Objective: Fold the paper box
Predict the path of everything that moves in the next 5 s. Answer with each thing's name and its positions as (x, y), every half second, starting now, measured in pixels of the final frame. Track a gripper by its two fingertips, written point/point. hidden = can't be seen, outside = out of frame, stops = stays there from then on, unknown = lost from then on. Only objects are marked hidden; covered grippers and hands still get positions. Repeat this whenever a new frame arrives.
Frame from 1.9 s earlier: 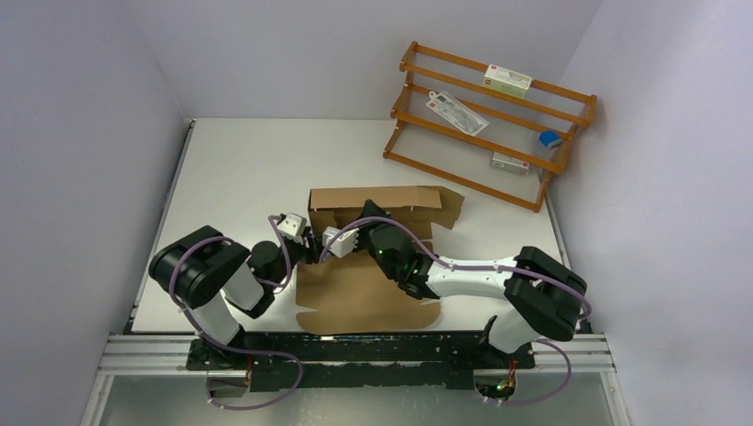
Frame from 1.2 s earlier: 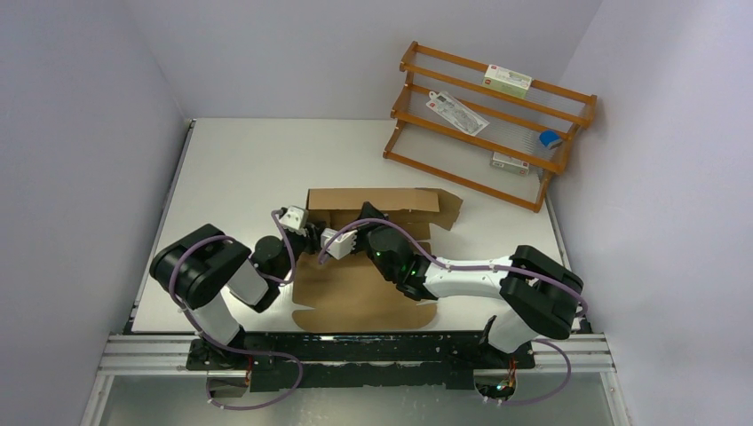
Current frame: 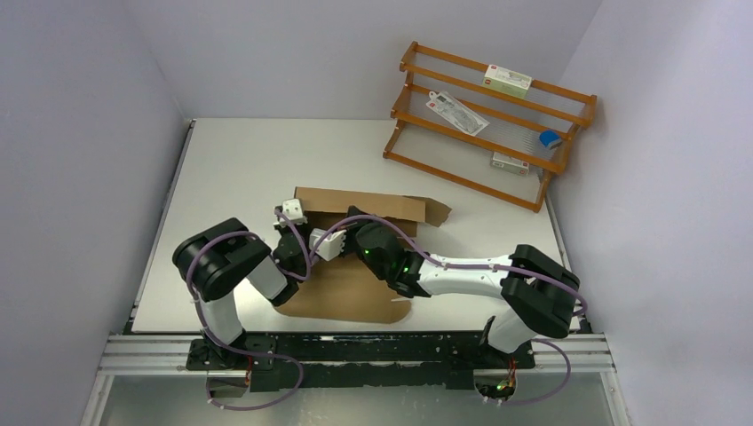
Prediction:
robot's left gripper: (296, 206)/(301, 205) (292, 207)/(296, 206) (292, 209)/(294, 209) (301, 208)/(302, 208) (295, 209)/(310, 210) (294, 219)/(312, 218) (273, 187)/(301, 182) (290, 189)/(313, 185) (300, 189)/(322, 187) (294, 188)/(317, 185) (291, 185)/(314, 182)
robot's right gripper: (349, 209)/(349, 209) (345, 207)/(346, 206) (359, 206)/(366, 191) (359, 209)/(376, 188) (369, 204)/(394, 185) (391, 195)/(420, 181) (430, 176)/(463, 172) (420, 182)/(450, 176) (406, 194)/(438, 187) (419, 187)/(452, 185) (426, 208)/(455, 210)

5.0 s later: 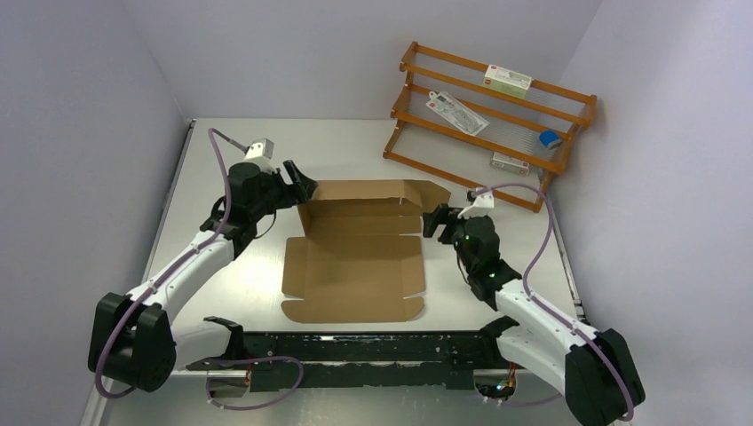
robot's right gripper: (426, 213)/(453, 215) (415, 224)/(431, 230) (404, 224)/(419, 227) (392, 220)/(405, 219) (388, 222)/(402, 219) (406, 209)/(428, 206) (422, 183)/(448, 175) (416, 191)/(435, 180) (415, 195)/(424, 191) (414, 200)/(420, 198) (409, 207)/(417, 203)

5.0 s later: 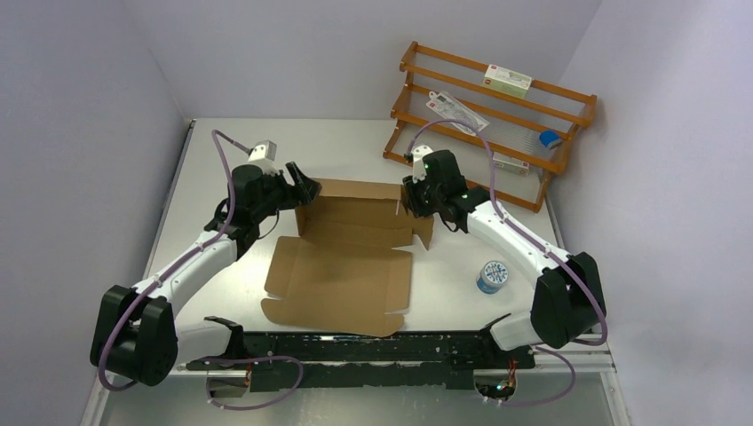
brown cardboard box: (348, 253) (347, 255) (341, 247) (329, 225) (321, 218) stops
robot's left gripper: (298, 188)/(320, 185) (294, 191)/(316, 188) (281, 194)/(305, 189) (266, 189)/(294, 185) (341, 219)/(364, 232) (361, 222)/(385, 240) (368, 210)/(392, 225) (368, 218)/(389, 230) (369, 221)/(390, 232) (365, 223)/(383, 229) (356, 214)/(368, 215)
robot's right gripper: (409, 206)/(417, 202) (409, 204)/(414, 202) (401, 195)/(404, 193) (393, 196)/(395, 194) (389, 193)/(392, 191) (386, 195)/(388, 192) stops

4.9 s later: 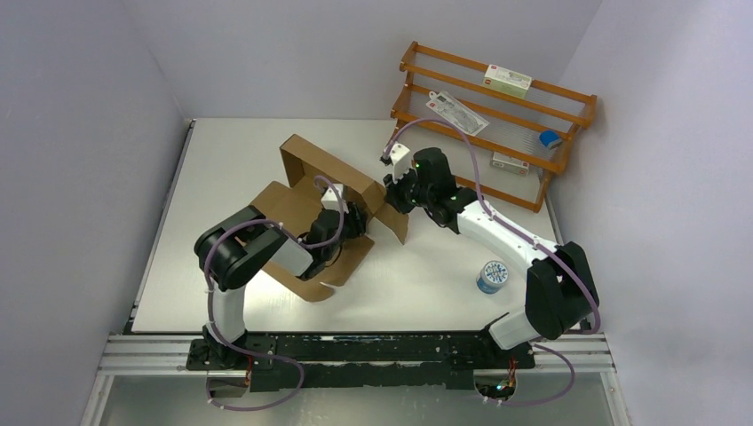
brown cardboard box: (318, 218) (319, 215) (319, 218) (317, 219) (315, 220) (311, 209) (315, 223) (320, 200) (325, 172) (326, 177) (328, 178)
robot's left gripper: (356, 213)/(368, 214) (358, 218)/(371, 218) (363, 222)/(376, 222) (365, 223)/(378, 223) (366, 229)/(380, 228) (344, 238)/(362, 239) (356, 248)/(363, 248) (372, 264)/(377, 265) (353, 235)/(360, 236) (309, 196)/(317, 196) (314, 205)/(321, 204)
robot's right gripper: (384, 199)/(387, 197) (382, 189)/(385, 187) (380, 188)/(385, 186) (379, 193)/(382, 192) (380, 188)/(380, 187) (379, 185)/(379, 185) (376, 180)/(377, 180) (381, 182)/(381, 182) (379, 181)/(380, 181) (380, 186)/(387, 186) (380, 189)/(391, 188)

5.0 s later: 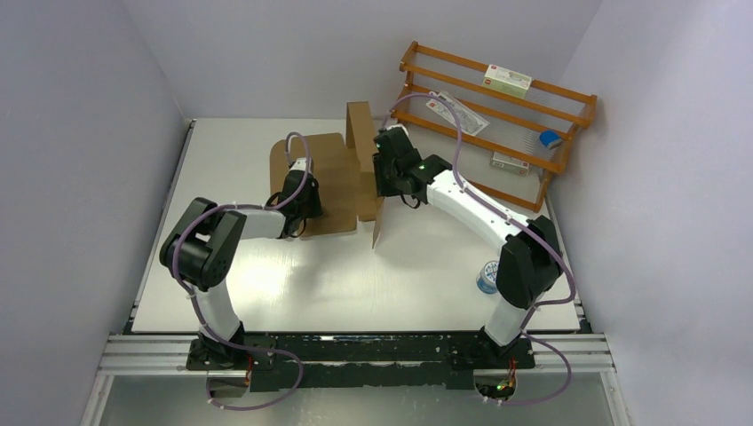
brown cardboard box: (328, 178) (333, 189) (338, 222) (345, 243) (348, 246) (351, 244) (354, 246) (343, 239) (336, 234) (331, 228) (323, 209)
robot's left gripper: (315, 205)/(321, 204) (323, 217)/(327, 217) (360, 258)/(363, 258) (377, 271)/(380, 271) (378, 272)/(380, 272) (379, 272)/(381, 272) (385, 271)/(387, 271) (390, 266)/(393, 267) (402, 267)/(404, 268) (398, 273)/(399, 274) (390, 252)/(392, 253)
robot's right gripper: (380, 189)/(391, 187) (393, 187)/(393, 187) (400, 180)/(400, 180) (393, 183)/(397, 183) (399, 183)/(407, 182) (408, 192)/(410, 192) (404, 184)/(405, 184) (403, 187)/(404, 187) (402, 188)/(403, 188) (401, 194)/(402, 194) (399, 195)/(399, 195)

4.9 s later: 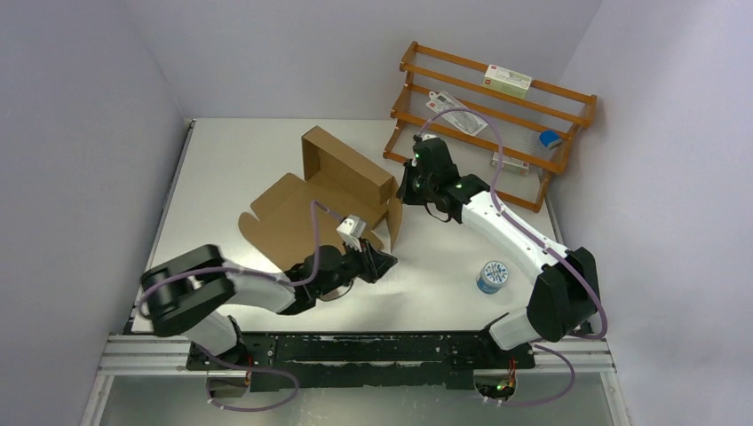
brown cardboard box: (322, 212) (329, 187) (335, 182) (328, 219) (328, 245) (330, 253) (329, 255) (326, 259) (321, 261) (317, 261) (312, 259)
robot's left gripper: (394, 257)/(397, 259) (324, 235)/(327, 235) (330, 231)/(332, 231) (365, 268)/(367, 268) (383, 275)/(384, 275) (386, 276)/(387, 276) (386, 276)/(387, 276) (382, 275)/(383, 275) (380, 274)/(381, 274) (377, 274)/(378, 274) (373, 274)/(374, 275)
robot's right gripper: (399, 195)/(399, 195) (398, 194)/(398, 194) (397, 191)/(398, 191) (395, 187)/(395, 187) (390, 187)/(392, 187) (386, 197)/(395, 198) (380, 205)/(389, 205) (376, 212)/(385, 210) (368, 221)/(375, 214) (366, 229)/(369, 217) (366, 234)/(366, 223)

